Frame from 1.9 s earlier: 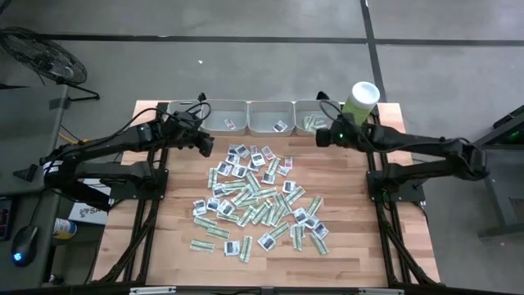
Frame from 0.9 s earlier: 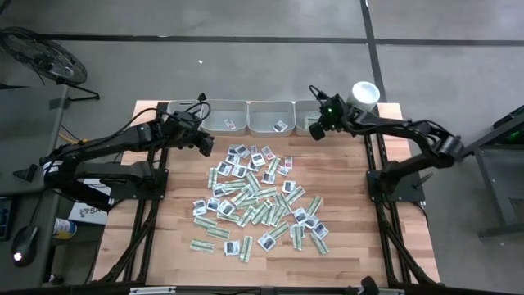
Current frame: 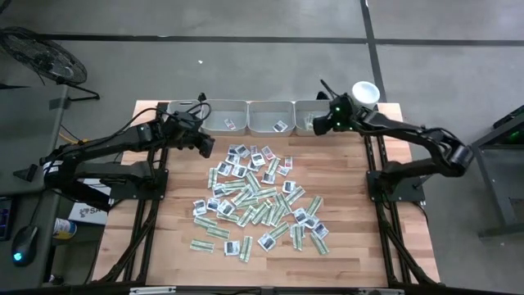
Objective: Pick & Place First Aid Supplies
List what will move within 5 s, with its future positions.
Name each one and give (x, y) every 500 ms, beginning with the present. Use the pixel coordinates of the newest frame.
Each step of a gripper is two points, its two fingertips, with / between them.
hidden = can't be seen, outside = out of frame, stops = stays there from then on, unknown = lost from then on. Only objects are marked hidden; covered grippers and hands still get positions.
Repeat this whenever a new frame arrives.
robot's right gripper: (318, 123)/(326, 121) (318, 152)/(325, 151) (321, 180)/(329, 179) (318, 194)/(326, 194) (314, 202)/(321, 201) (316, 199)/(317, 199) (311, 195)/(311, 195) (311, 171)/(311, 171) (321, 131)/(321, 131) (323, 116)/(323, 116) (318, 116)/(318, 116)

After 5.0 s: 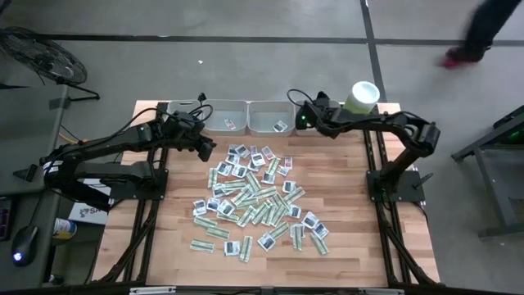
green wrapped bandage: (295, 195) (295, 195) (295, 195) (295, 195) (295, 195) (295, 195) (295, 195) (293, 196) (293, 191) (297, 172) (311, 140)
robot's right gripper: (318, 116)/(318, 116) (317, 118)/(324, 117) (309, 124)/(317, 122) (303, 156)/(309, 153) (302, 180)/(308, 177) (300, 190)/(305, 187) (299, 194)/(303, 191) (299, 193)/(301, 192) (301, 192)/(301, 192) (304, 171)/(304, 171) (318, 139)/(318, 139)

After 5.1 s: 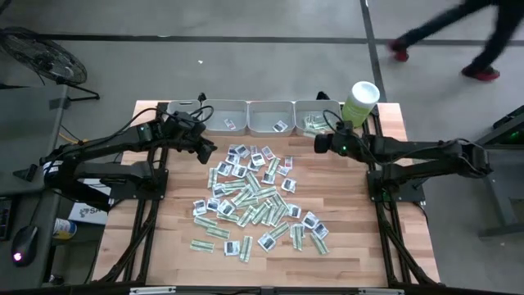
green wrapped bandage: (314, 134) (319, 122) (312, 117) (310, 122) stops
robot's right gripper: (321, 136)/(321, 136) (325, 124)/(325, 124) (316, 118)/(316, 118) (313, 120)/(315, 120) (308, 126)/(314, 125) (309, 154)/(315, 154) (307, 180)/(313, 180) (306, 200)/(311, 200) (298, 210)/(303, 209) stops

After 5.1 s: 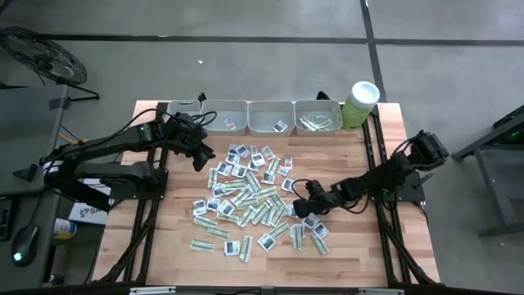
blue and white square packet: (295, 211) (294, 211) (289, 208) (288, 201) (288, 192) (287, 180) (286, 166) (289, 138) (280, 124) (271, 115) (270, 123)
robot's left gripper: (213, 152)/(215, 156) (213, 152)/(215, 156) (213, 152)/(215, 156) (213, 152)/(216, 157) (219, 150)/(221, 155) (223, 148)/(224, 152) (222, 148)/(224, 152) (221, 142)/(224, 145) stops
robot's right gripper: (295, 210)/(300, 209) (295, 210)/(298, 209) (296, 206)/(296, 206) (294, 200)/(294, 200) (296, 191)/(296, 191) (293, 177)/(293, 177) (292, 164)/(292, 164) (295, 137)/(295, 137) (285, 123)/(285, 123) (274, 112)/(274, 112) (274, 119)/(276, 119)

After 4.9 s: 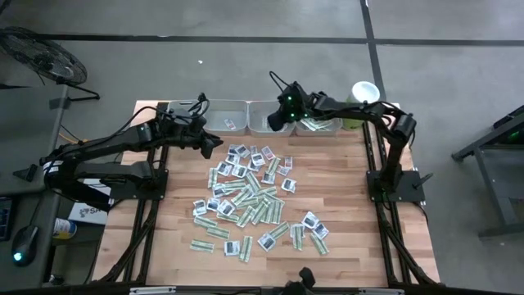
pink and white small packet: (288, 162) (288, 162) (288, 162) (288, 162) (288, 162) (288, 162) (288, 162) (288, 162) (285, 160) (278, 150) (270, 139)
robot's left gripper: (220, 139)/(223, 142) (220, 138)/(223, 141) (219, 148)/(221, 153) (219, 149)/(221, 154) (218, 151)/(220, 155) (218, 148)/(220, 153) (217, 148)/(220, 152) (217, 147)/(220, 151) (219, 145)/(222, 148) (226, 137)/(228, 141) (242, 130)/(244, 134)
robot's right gripper: (273, 118)/(274, 118) (275, 121)/(279, 119) (294, 138)/(298, 134) (292, 157)/(294, 151) (289, 160)/(290, 154) (290, 160)/(291, 154) (290, 164)/(290, 158) (291, 160)/(291, 160) (289, 157)/(289, 157) (281, 146)/(281, 146) (268, 133)/(268, 133)

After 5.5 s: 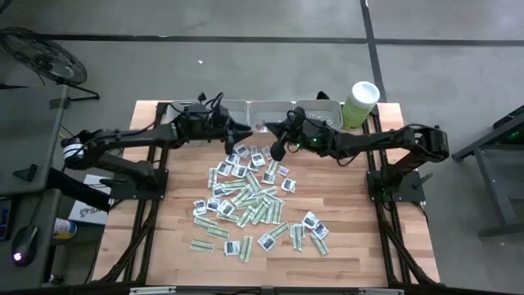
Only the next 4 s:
pink and white small packet: (261, 127) (258, 128) (258, 128) (258, 128) (255, 125) (233, 120) (224, 121) (224, 123) (227, 126)
robot's left gripper: (252, 129)/(253, 133) (252, 125)/(254, 130) (253, 126)/(254, 129) (254, 129)/(254, 129) (249, 123)/(249, 124) (225, 120)/(225, 120) (222, 121)/(222, 121) (221, 121)/(224, 122) (232, 120)/(234, 123)
robot's right gripper: (265, 125)/(265, 125) (263, 127)/(263, 127) (262, 127)/(262, 127) (263, 126)/(263, 126) (265, 123)/(270, 118) (266, 128)/(272, 121) (266, 128)/(272, 121) (266, 128)/(272, 122) (272, 141)/(279, 137)

